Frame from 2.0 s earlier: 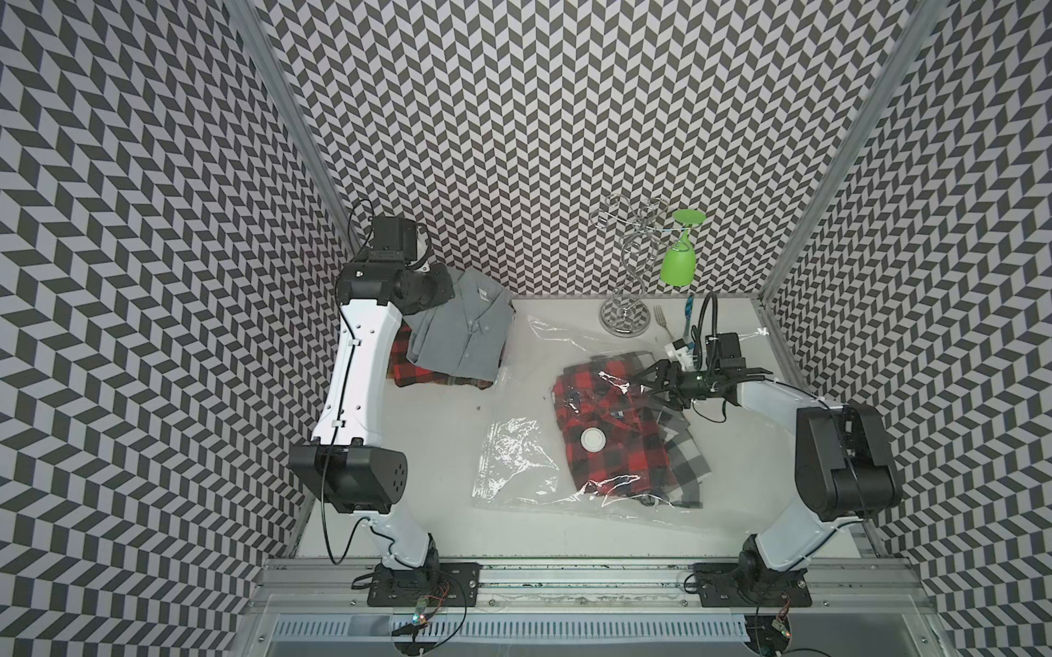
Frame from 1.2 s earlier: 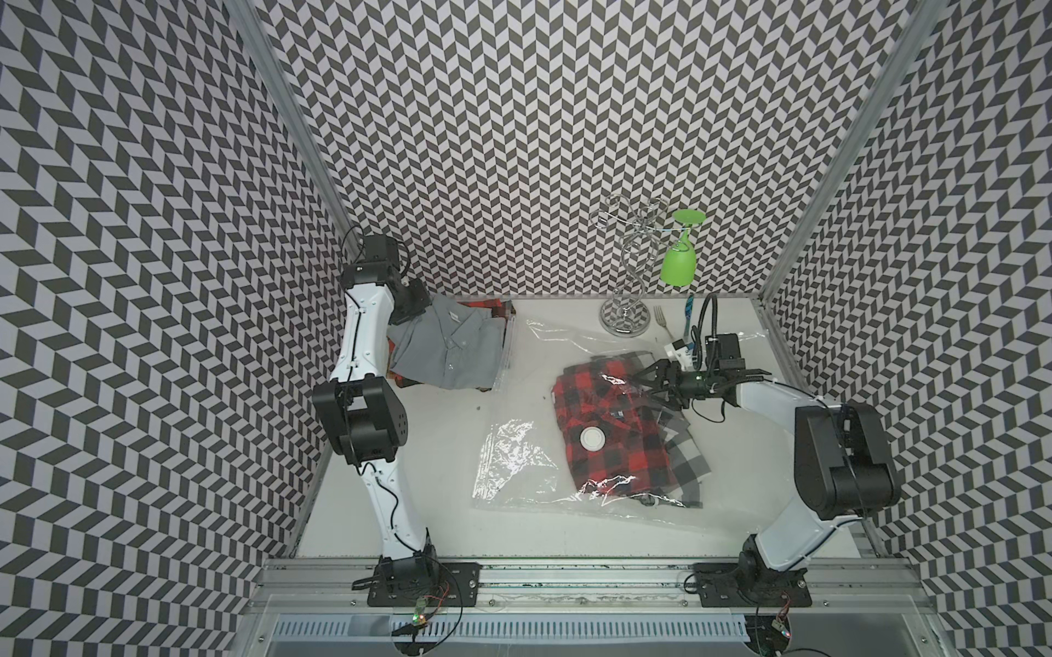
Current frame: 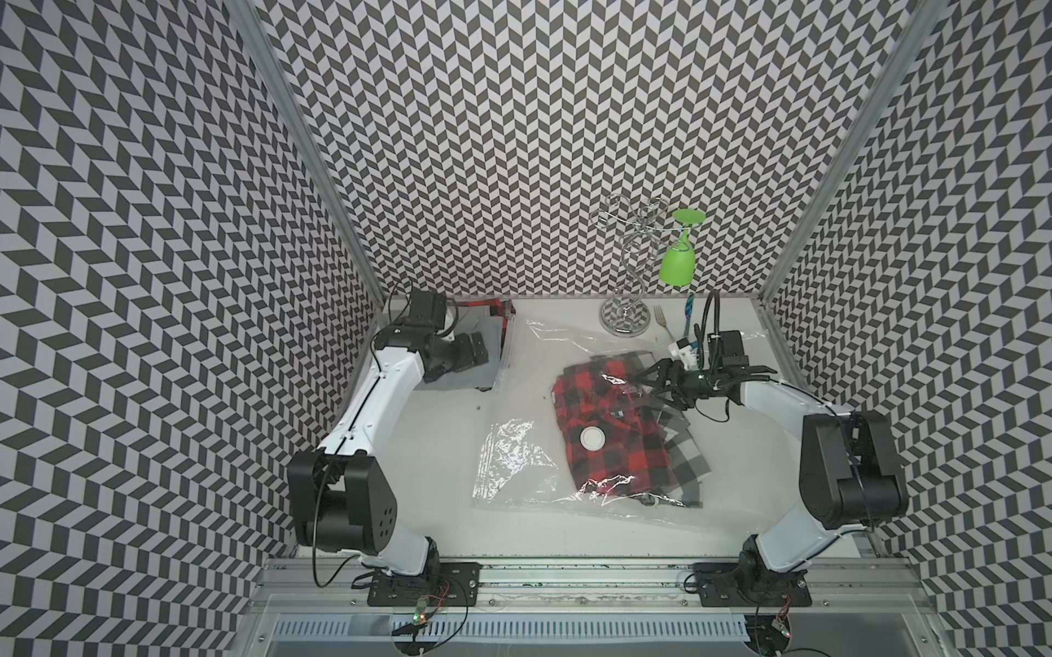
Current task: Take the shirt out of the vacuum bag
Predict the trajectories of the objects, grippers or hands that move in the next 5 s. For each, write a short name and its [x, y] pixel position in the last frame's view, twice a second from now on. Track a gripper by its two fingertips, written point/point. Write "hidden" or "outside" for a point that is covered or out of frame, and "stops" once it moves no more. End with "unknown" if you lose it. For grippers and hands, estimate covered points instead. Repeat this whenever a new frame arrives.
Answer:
left gripper: [485, 345]/[488, 360] [482, 412]/[483, 419] [485, 420]/[487, 425] [487, 416]/[487, 420] [519, 414]/[519, 419] [542, 415]/[542, 420] [559, 402]/[558, 411] [575, 380]/[574, 396] [585, 375]/[584, 391] [584, 381]/[583, 395] [582, 389]/[580, 399]
right gripper: [634, 376]/[636, 381] [634, 376]/[636, 381] [638, 384]/[639, 389] [636, 386]/[638, 391] [634, 393]/[636, 397] [634, 393]/[636, 397] [635, 393]/[637, 397] [636, 393]/[638, 397] [637, 394]/[639, 399] [642, 392]/[643, 396] [654, 388]/[656, 393]

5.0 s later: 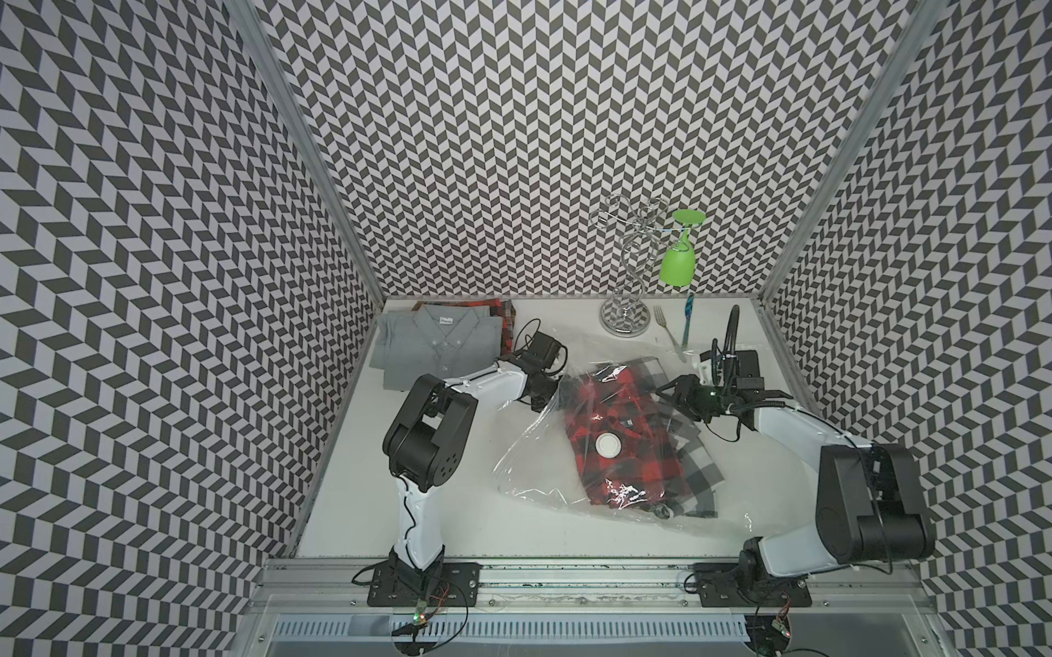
red and black plaid shirt: [621, 437] [625, 439] [618, 432] [596, 436] [544, 442] [524, 449] stops
left gripper: [582, 389]/[580, 399] [582, 391]/[580, 397] [572, 374]/[570, 381] [546, 390]/[546, 396] [487, 425]/[488, 432] [461, 445]/[463, 452] [448, 370]/[459, 384] [487, 376]/[490, 396] [505, 399]/[501, 419] [506, 402]/[498, 424] [503, 409]/[498, 420]
right gripper: [654, 388]/[656, 393] [666, 411]/[667, 416] [674, 407]/[676, 412] [682, 405]/[684, 410] [682, 402]/[684, 407] [682, 397]/[684, 402] [685, 394]/[687, 401] [687, 386]/[689, 393] [681, 358]/[681, 365] [664, 351]/[666, 360] [660, 358]/[661, 364]

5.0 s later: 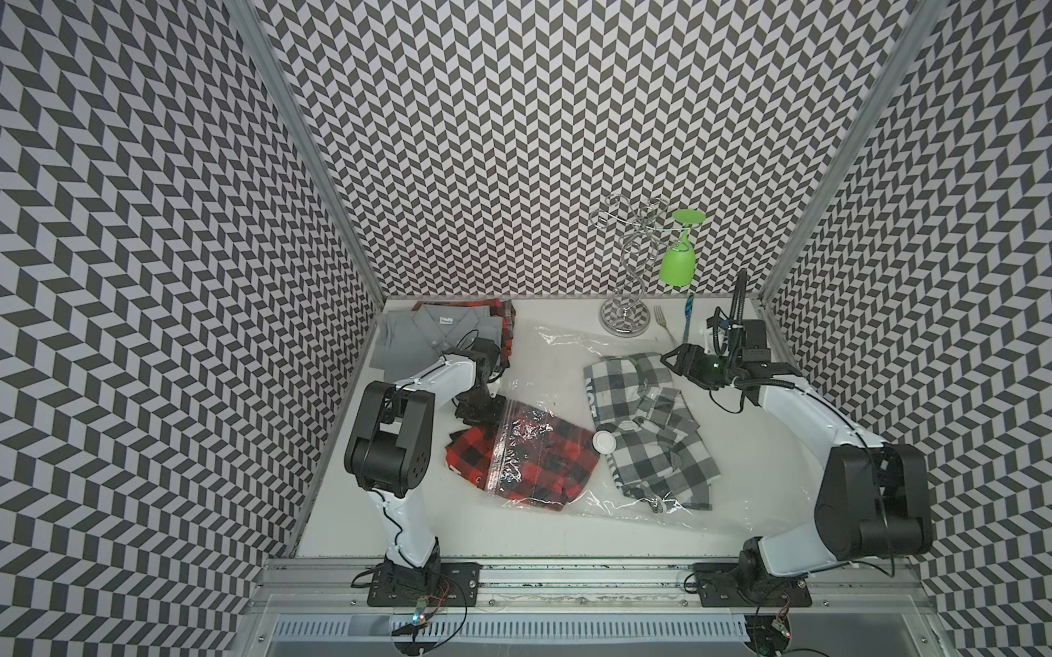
red and black plaid shirt: [521, 450] [518, 447] [505, 422] [480, 379] [467, 347] [461, 339] [453, 340] [447, 343] stops
left gripper: [503, 409]/[498, 420] [503, 402]/[500, 411] [495, 371]/[493, 379] [483, 338]/[481, 346] [477, 308]/[476, 316] [457, 296]/[455, 305] [440, 302]/[438, 310] [439, 307]/[436, 317] [465, 320]/[466, 333] [473, 391]/[477, 402] [494, 410]/[496, 418]
right gripper: [661, 356]/[662, 363] [646, 373]/[648, 379] [636, 396]/[638, 401] [633, 393]/[635, 398] [630, 391]/[631, 396] [630, 391]/[631, 396] [630, 391]/[631, 396] [630, 391]/[631, 396] [631, 391]/[632, 396] [636, 391]/[638, 396] [639, 395]/[640, 400]

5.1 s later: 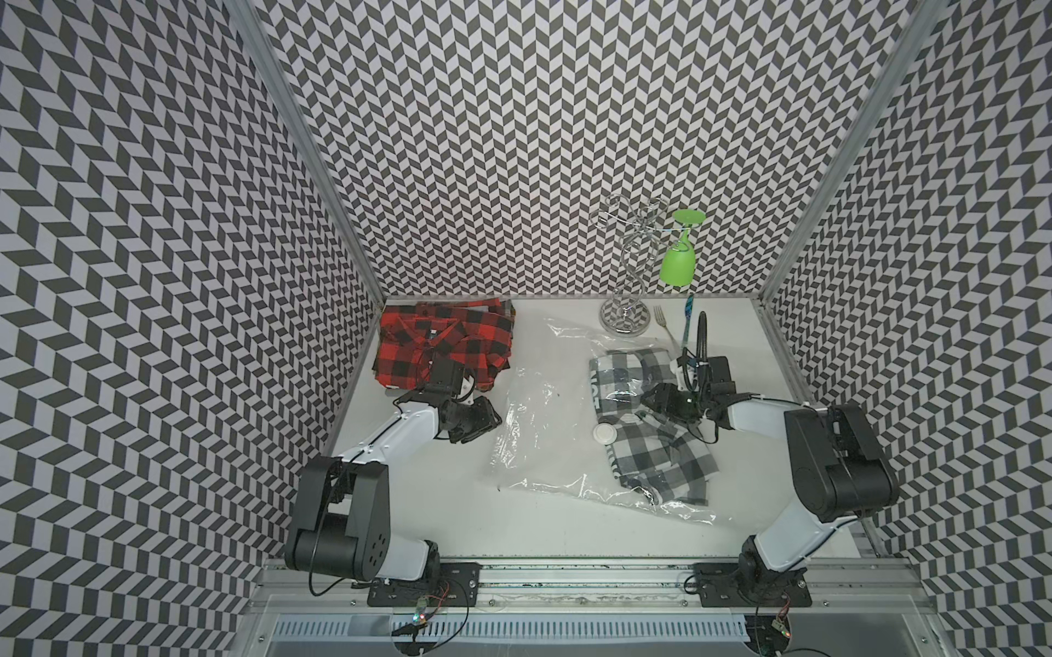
left gripper: [500, 416]/[501, 422] [523, 412]/[523, 417] [559, 402]/[559, 409] [568, 413]/[568, 418] [571, 415]/[571, 420] [586, 426]/[577, 438] [600, 411]/[582, 427] [604, 389]/[593, 409] [605, 379]/[598, 398] [601, 384]/[597, 396] [588, 393]/[587, 399]
right gripper: [639, 396]/[641, 401] [641, 397]/[643, 402] [641, 397]/[643, 402] [653, 405]/[655, 410] [692, 400]/[694, 405] [698, 402]/[699, 407] [690, 401]/[692, 406] [686, 401]/[688, 406] stops

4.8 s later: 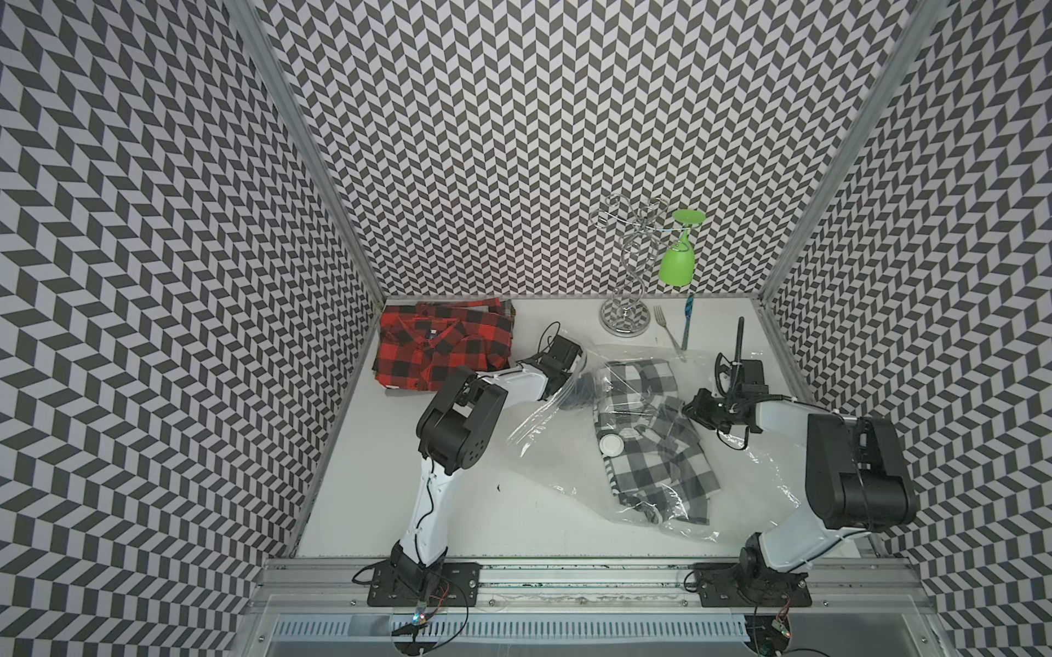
black and white plaid shirt: [651, 440] [636, 442] [621, 445] [598, 449] [563, 458] [551, 463] stops
left gripper: [597, 389]/[595, 396] [576, 397]/[574, 404] [555, 406]/[553, 412] [526, 430]/[525, 436] [495, 459]/[495, 465] [487, 438]/[481, 456] [497, 388]/[498, 403] [502, 406]/[501, 425] [503, 413]/[500, 431] stops
right gripper: [682, 407]/[684, 412] [687, 405]/[688, 410] [691, 403]/[693, 408] [692, 397]/[694, 402] [691, 391]/[692, 396] [690, 389]/[692, 394] [687, 383]/[689, 390] [690, 368]/[691, 374] [672, 374]/[673, 381] [648, 387]/[650, 392] [625, 399]/[626, 404]

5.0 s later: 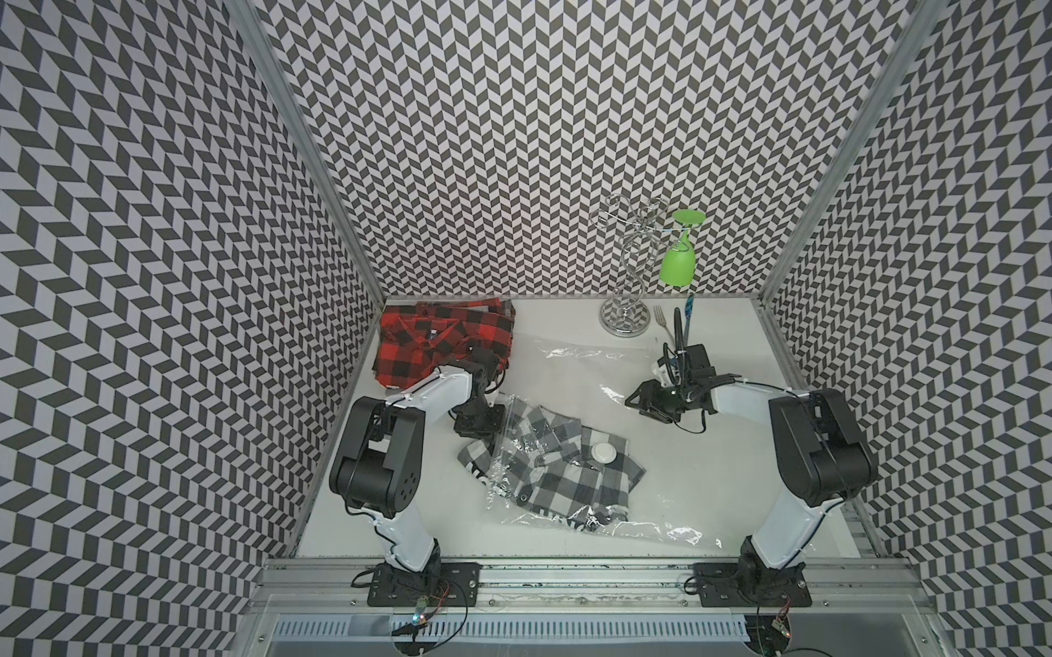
black and white plaid shirt: [549, 462] [531, 444] [496, 396] [478, 351] [481, 324] [478, 315] [469, 318] [458, 332] [451, 344] stops
left gripper: [501, 420]/[498, 432] [500, 398]/[498, 407] [483, 355]/[481, 363] [475, 313]/[473, 321] [481, 281]/[479, 289] [474, 267]/[472, 276] [450, 270]/[448, 278] [425, 286]/[423, 295] [414, 304]/[413, 312] [412, 308]/[407, 321] [424, 290]/[419, 306]

